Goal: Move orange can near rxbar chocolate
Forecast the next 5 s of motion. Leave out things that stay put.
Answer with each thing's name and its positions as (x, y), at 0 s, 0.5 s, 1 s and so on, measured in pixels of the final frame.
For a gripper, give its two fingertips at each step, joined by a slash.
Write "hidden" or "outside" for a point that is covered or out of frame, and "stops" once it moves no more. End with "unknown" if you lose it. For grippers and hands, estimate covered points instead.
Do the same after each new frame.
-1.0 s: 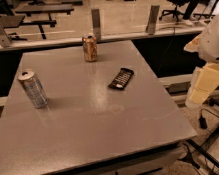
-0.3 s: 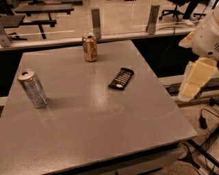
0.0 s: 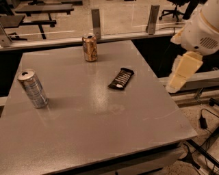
orange can: (90, 48) (90, 48) (90, 48) (90, 48) (90, 48) (90, 48) (90, 48) (90, 48) (90, 48) (93, 48) (102, 50)
robot gripper: (171, 91)/(169, 85) (146, 78)/(147, 72) (127, 70)/(129, 63) (109, 63)/(112, 57) (92, 57)/(96, 51) (86, 55)/(90, 48) (83, 52)/(87, 45) (82, 49)/(86, 43) (84, 47)/(86, 42) (88, 46)/(90, 41) (98, 50)/(98, 44)

